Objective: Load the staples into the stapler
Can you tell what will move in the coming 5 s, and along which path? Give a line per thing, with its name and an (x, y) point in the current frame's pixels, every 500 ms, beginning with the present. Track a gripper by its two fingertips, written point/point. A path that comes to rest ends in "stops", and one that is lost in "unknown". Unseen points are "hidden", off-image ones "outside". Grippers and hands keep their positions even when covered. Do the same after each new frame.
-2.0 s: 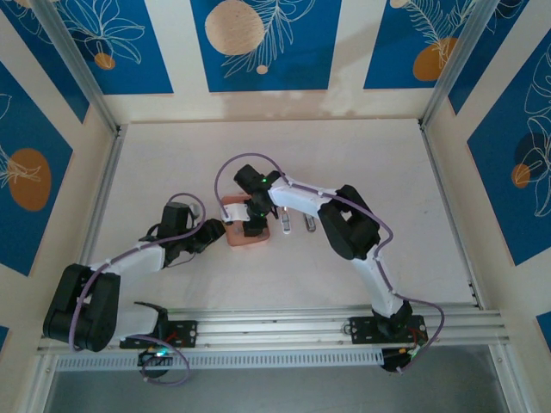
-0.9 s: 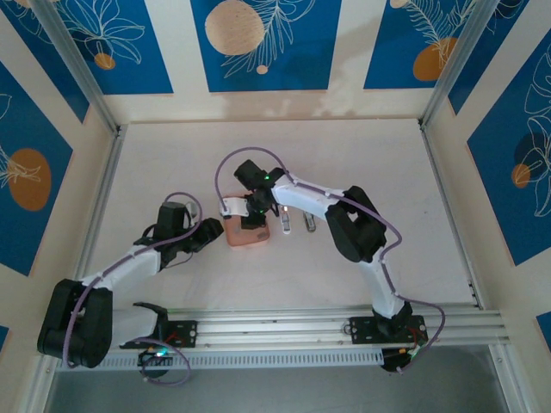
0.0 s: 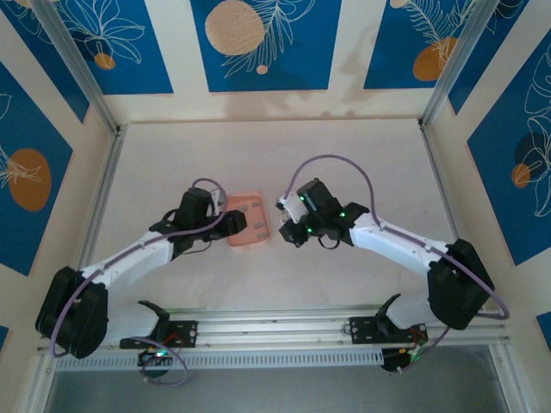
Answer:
robot's left gripper: (235, 226)/(246, 222) (259, 236)/(271, 235) (263, 236)/(275, 235) (266, 234)/(278, 234) (259, 235)/(272, 235) (258, 236)/(270, 237) (260, 237)/(272, 238) (259, 237)/(272, 238) (259, 235)/(271, 236) (267, 234)/(278, 234) (264, 232)/(276, 232)
robot's right gripper: (282, 231)/(284, 229) (316, 253)/(319, 253) (328, 263)/(332, 263) (329, 264)/(339, 265) (328, 258)/(338, 259) (326, 261)/(336, 261) (327, 265)/(334, 264) (328, 265)/(333, 264) (327, 253)/(332, 253) (322, 234)/(327, 233) (311, 220)/(316, 219)

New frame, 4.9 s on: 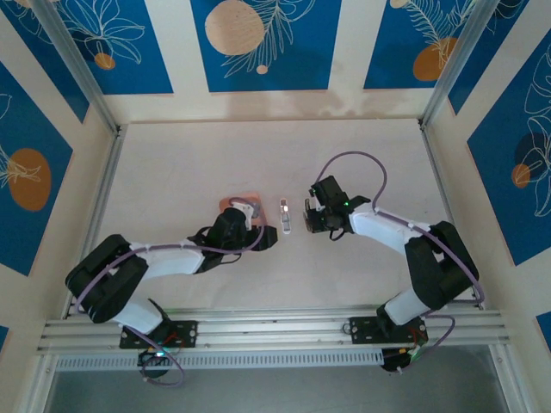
robot's left gripper: (265, 233)/(277, 233) (260, 231)/(273, 232) (259, 232)/(271, 232) (258, 232)/(271, 232) (257, 232)/(270, 233) (257, 232)/(270, 233) (257, 230)/(270, 232) (295, 193)/(307, 199) (309, 199)/(319, 206) (311, 205)/(320, 212) (308, 185)/(319, 193)
robot's right gripper: (313, 221)/(318, 221) (308, 216)/(312, 215) (308, 218)/(312, 216) (308, 219)/(312, 218) (309, 221)/(314, 220) (308, 223)/(316, 222) (320, 206)/(331, 207) (327, 232)/(336, 236) stops

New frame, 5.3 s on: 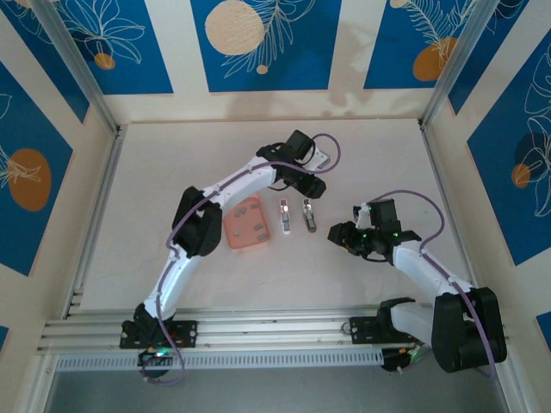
gray stapler: (309, 216) (309, 216) hidden hidden (309, 224) (311, 227) stops
robot's left gripper: (309, 184)/(320, 192) (309, 198)/(319, 205) (313, 212)/(320, 221) (299, 221)/(308, 229) (274, 213)/(285, 219) (267, 210)/(279, 216) (271, 206)/(282, 212) (273, 203)/(284, 209) (280, 185)/(292, 189) (288, 202)/(297, 207) (293, 226)/(300, 233)
robot's right gripper: (328, 236)/(336, 241) (328, 236)/(336, 241) (328, 236)/(336, 241) (325, 228)/(333, 233) (306, 213)/(313, 217) (308, 224)/(314, 227) (315, 226)/(326, 230) (314, 229)/(319, 231) (315, 216)/(327, 220) (326, 222)/(338, 227) (320, 224)/(331, 229)

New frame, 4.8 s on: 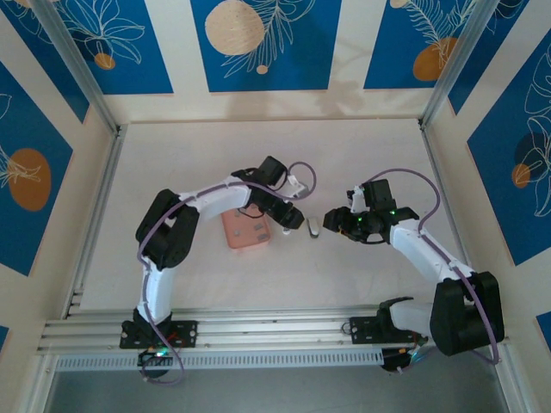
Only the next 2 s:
robot's left gripper: (294, 219)/(302, 226) (276, 217)/(287, 224) (249, 212)/(262, 217) (225, 207)/(243, 210) (163, 209)/(197, 209)
robot's right gripper: (324, 224)/(336, 229) (301, 218)/(312, 222) (282, 226)/(288, 228) (287, 210)/(309, 214) (345, 191)/(371, 197)

